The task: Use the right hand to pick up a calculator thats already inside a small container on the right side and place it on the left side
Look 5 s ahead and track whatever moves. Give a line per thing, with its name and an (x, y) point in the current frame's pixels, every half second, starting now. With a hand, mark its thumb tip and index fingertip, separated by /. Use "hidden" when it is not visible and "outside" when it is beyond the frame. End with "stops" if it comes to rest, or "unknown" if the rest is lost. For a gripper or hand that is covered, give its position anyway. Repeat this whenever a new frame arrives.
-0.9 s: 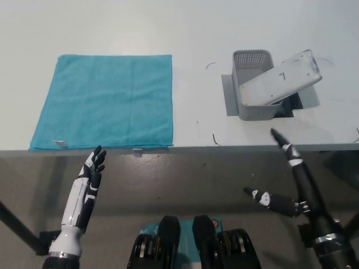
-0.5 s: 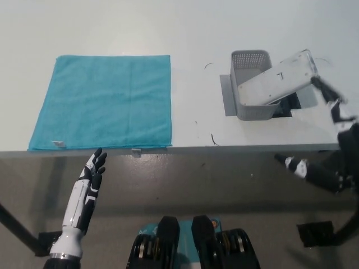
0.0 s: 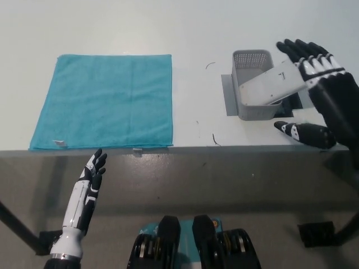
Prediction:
white calculator: (279, 81) (279, 81) (279, 81) (279, 81) (279, 81) (277, 78) (273, 68) (266, 55) (251, 35) hidden (167, 121)
left robot hand: (100, 175)/(100, 149) (98, 176)/(100, 147) (95, 180)/(98, 150) (95, 181)/(98, 151) (94, 182)/(98, 154) (95, 185)/(98, 157) (95, 188)/(99, 160) stops
right robot hand: (275, 124)/(277, 44) (301, 115)/(286, 47) (312, 117)/(298, 53) (298, 108)/(283, 45) (294, 105)/(275, 49) (288, 97)/(274, 53) (283, 82)/(277, 58) (276, 65)/(267, 46) (266, 42)/(252, 24) outside (143, 3)/(140, 0)

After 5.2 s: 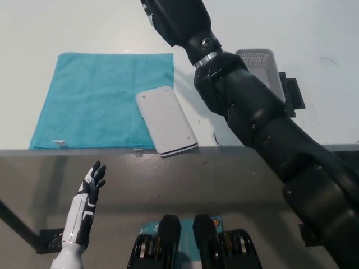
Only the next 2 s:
left robot hand: (95, 189)/(99, 161) (96, 191)/(99, 163) (96, 194)/(100, 168) (97, 200)/(100, 175) (98, 203)/(101, 178)
right robot hand: (143, 3)/(140, 0) (169, 3)/(174, 0) (223, 60)/(242, 17) (272, 155)/(309, 84) (291, 214)/(351, 146)

